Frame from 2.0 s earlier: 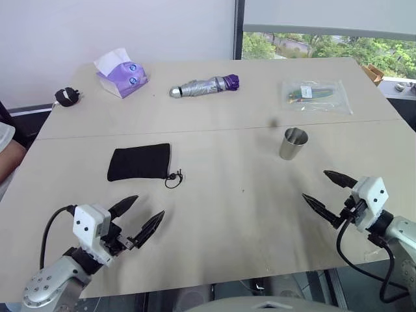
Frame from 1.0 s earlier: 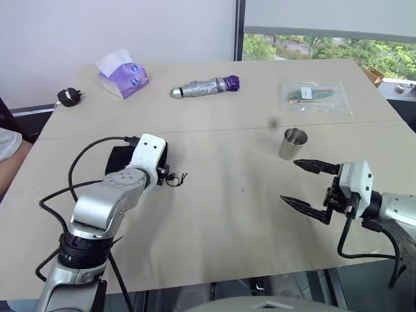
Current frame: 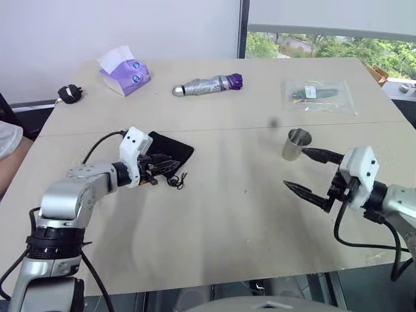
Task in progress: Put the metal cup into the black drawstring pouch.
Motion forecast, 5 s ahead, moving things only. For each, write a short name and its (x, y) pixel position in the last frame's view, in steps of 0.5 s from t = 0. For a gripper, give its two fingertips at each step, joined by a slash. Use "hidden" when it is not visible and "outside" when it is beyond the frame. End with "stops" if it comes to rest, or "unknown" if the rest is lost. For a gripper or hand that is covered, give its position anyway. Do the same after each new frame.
black drawstring pouch: (164, 154) (165, 153) (165, 153) (164, 151) (166, 150) (174, 149) (186, 148) (187, 150) (187, 144) (189, 142) (189, 140)
metal cup: (296, 144) (298, 144) (298, 144) (298, 144) (297, 144) (296, 144) (295, 144) (296, 143) (283, 142) (234, 135) (219, 141)
left gripper: (172, 158)/(180, 163) (172, 156)/(181, 165) (176, 156)/(186, 165) (177, 155)/(185, 162) (180, 152)/(183, 154) (184, 145)/(186, 147) (196, 143)/(198, 145) (198, 144)/(200, 147) (195, 137)/(197, 139) (197, 133)/(199, 136) (197, 130)/(199, 132)
right gripper: (301, 150)/(283, 181) (295, 162)/(281, 197) (294, 164)/(280, 199) (294, 164)/(279, 198) (296, 160)/(279, 192) (300, 150)/(284, 177) (299, 135)/(298, 143) (301, 133)/(304, 136) (288, 134)/(290, 137) (248, 132)/(249, 136) (233, 140)/(233, 143)

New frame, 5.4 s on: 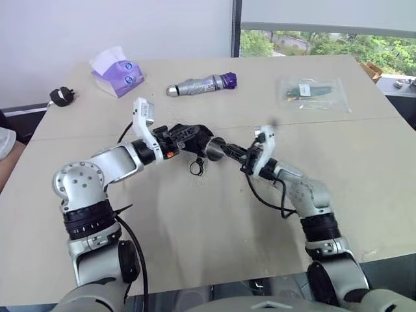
black drawstring pouch: (189, 139) (177, 141) (177, 143) (178, 142) (182, 133) (176, 132) (177, 123) (178, 123) (179, 122) (180, 122) (187, 123)
metal cup: (208, 146) (182, 144) (181, 147) (183, 144) (187, 136) (181, 135) (182, 126) (183, 125) (183, 124) (185, 123) (191, 124)
left gripper: (198, 127)/(200, 129) (202, 138)/(204, 141) (172, 127)/(174, 129) (192, 150)/(195, 153) (187, 135)/(197, 140) (178, 124)/(181, 127) (170, 108)/(173, 111) (172, 107)/(174, 109) (173, 107)/(176, 109) (177, 107)/(180, 109) (180, 110)/(185, 112)
right gripper: (221, 146)/(220, 149) (190, 145)/(190, 150) (220, 142)/(203, 163) (222, 157)/(209, 183) (218, 158)/(203, 182) (189, 155)/(177, 177) (190, 158)/(188, 162) (185, 155)/(179, 166) (189, 159)/(187, 161) (185, 147)/(174, 163) (204, 143)/(197, 154)

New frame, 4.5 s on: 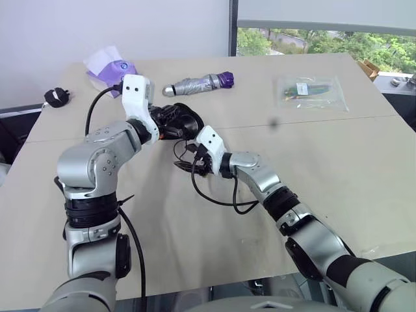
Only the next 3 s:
black drawstring pouch: (180, 122) (187, 123) (195, 124) (212, 126) (225, 125) (223, 124) (219, 122)
metal cup: (185, 123) (191, 124) (197, 124) hidden hidden hidden hidden
left gripper: (177, 107)/(180, 109) (180, 110)/(185, 112) (182, 113)/(189, 116) (211, 114)/(222, 122) (244, 104)/(258, 117) (247, 105)/(256, 114) (240, 107)/(244, 111)
right gripper: (185, 147)/(174, 163) (204, 143)/(197, 154) (224, 140)/(221, 145) (243, 114)/(242, 118) (253, 95)/(251, 99) (278, 82)/(277, 85) (307, 85)/(306, 88)

